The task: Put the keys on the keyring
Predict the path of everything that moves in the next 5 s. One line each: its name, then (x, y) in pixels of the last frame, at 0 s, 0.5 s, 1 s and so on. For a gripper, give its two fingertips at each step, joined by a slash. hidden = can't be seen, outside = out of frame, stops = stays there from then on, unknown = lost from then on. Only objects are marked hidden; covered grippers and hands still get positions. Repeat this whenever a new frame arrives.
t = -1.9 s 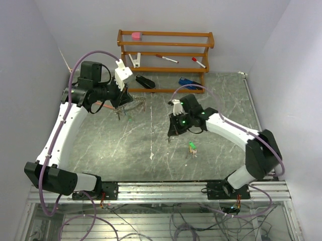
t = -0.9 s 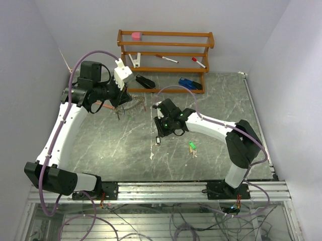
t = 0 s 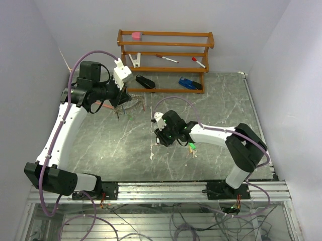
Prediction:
key with black tag: (158, 140) (157, 140) (157, 140) (157, 140) (156, 140) (155, 140) (155, 137) (155, 126) (153, 108) (140, 110) (139, 112)
robot's right gripper: (160, 143)/(163, 139) (160, 143)/(162, 141) (160, 144)/(163, 141) (160, 142)/(161, 140) (159, 143)/(160, 141) (158, 142)/(158, 141) (157, 141)/(158, 141) (157, 126)/(158, 125) (154, 101)/(154, 100) (141, 108)/(141, 108) (137, 108)/(137, 108)

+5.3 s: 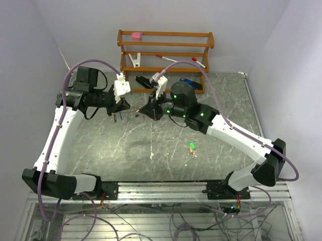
large metal keyring with tags: (129, 110) (124, 107) (122, 106) (124, 105) (128, 102) (128, 107) (129, 110) (127, 112) (125, 113) (122, 113) (122, 114)
key with black tag: (137, 113) (149, 124) (147, 126) (147, 126) (144, 115) (137, 112) (135, 112) (140, 125) (146, 141) (150, 149) (155, 145)
robot's left gripper: (130, 107)/(130, 107) (124, 111)/(124, 111) (122, 115)/(122, 115) (123, 114)/(123, 114) (125, 103)/(125, 104) (127, 108)/(127, 108) (126, 109)/(126, 109) (127, 110)/(127, 110) (127, 110)/(127, 110) (123, 109)/(123, 109) (124, 109)/(124, 109)
robot's right gripper: (139, 110)/(139, 110) (150, 122)/(150, 122) (149, 123)/(149, 123) (148, 124)/(149, 123) (146, 112)/(146, 112) (139, 108)/(140, 107) (136, 109)/(136, 109) (142, 123)/(143, 123) (144, 131)/(144, 131) (150, 153)/(151, 153) (157, 146)/(161, 145)

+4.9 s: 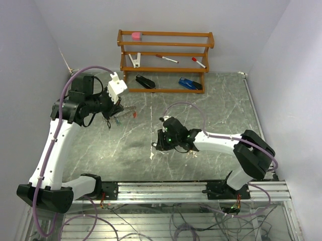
large metal keyring with tags: (121, 112) (124, 119) (127, 126) (128, 129) (128, 129) (128, 129) (129, 129) (129, 129) (130, 129) stops
robot's left gripper: (123, 109)/(123, 109) (129, 118)/(129, 118) (131, 123)/(131, 123) (131, 123)/(131, 123) (132, 123)/(132, 123) (132, 123)/(132, 123) (132, 122)/(132, 122) (133, 122)/(133, 123) (133, 122)/(133, 122) stops
robot's right gripper: (156, 148)/(158, 147) (153, 115)/(155, 114) (139, 118)/(140, 116) (134, 118)/(136, 116) (133, 120)/(135, 118) (132, 121)/(133, 120) (132, 121)/(133, 120) (133, 120)/(134, 119) (134, 119)/(134, 119) (135, 119)/(135, 119) (137, 118)/(137, 118)

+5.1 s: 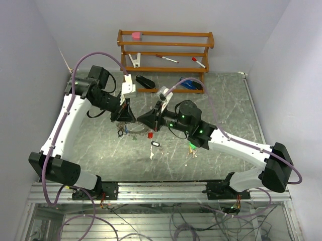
large metal keyring with tags: (133, 128) (133, 127) (131, 125) (129, 124) (128, 124) (124, 125) stops
key with black tag: (156, 145) (156, 145) (156, 145) (156, 145) (156, 145) (156, 145) (156, 145) (156, 145) (158, 144) (154, 132) (142, 123)
robot's left gripper: (135, 120)/(135, 120) (136, 119)/(136, 119) (134, 117)/(134, 117) (131, 118)/(131, 118) (130, 118)/(130, 118) (128, 120)/(128, 120) stops
robot's right gripper: (138, 118)/(138, 118) (138, 118)/(139, 117) (140, 119)/(142, 117) (154, 128)/(158, 126) (158, 148)/(161, 147) (157, 147)/(160, 145) (158, 146)/(161, 144) (160, 145)/(161, 144) (161, 144)/(161, 144) (159, 127)/(159, 126) (140, 120)/(140, 120)

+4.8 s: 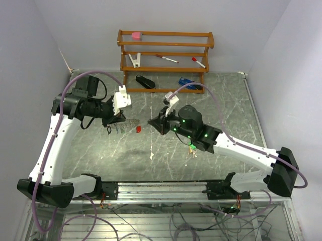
large metal keyring with tags: (123, 124) (123, 123) (123, 122) (123, 122) (123, 121) (123, 121) (123, 120) (124, 119) (125, 117) (124, 114) (123, 112)
key with black tag: (149, 122) (133, 123) (126, 124) (125, 124) (125, 124) (126, 123) (127, 121) (130, 120) (132, 122) (143, 132) (154, 147)
robot's right gripper: (149, 121)/(149, 121) (133, 119)/(134, 119) (127, 119)/(127, 119) (126, 119)/(126, 118) (126, 117)/(126, 117) (129, 115)/(129, 115) (131, 114)/(131, 114) (134, 116)/(134, 115) (137, 120)/(137, 119) (141, 124)/(141, 124) (154, 142)/(154, 142)

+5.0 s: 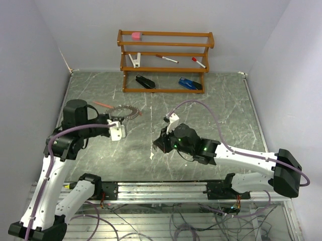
large metal keyring with tags: (123, 112) (123, 109) (125, 108) (126, 108) (125, 112) (126, 114) (129, 120) (132, 126) stops
key with black tag: (154, 147) (154, 144) (153, 141) (152, 142) (158, 140) stops
robot's left gripper: (123, 118)/(123, 118) (124, 117)/(124, 117) (126, 113)/(126, 113) (126, 109)/(126, 109) (125, 112)/(125, 112) (127, 113)/(127, 113) (132, 118)/(132, 118) (133, 123)/(133, 123) stops
robot's right gripper: (154, 142)/(154, 142) (156, 140)/(156, 140) (155, 138)/(155, 138) (154, 141)/(154, 141) (157, 134)/(157, 134) (158, 130)/(163, 129) (156, 103)/(160, 100) (137, 117)/(139, 114) (136, 120)/(137, 117) (134, 121)/(135, 119) (134, 120)/(134, 119)

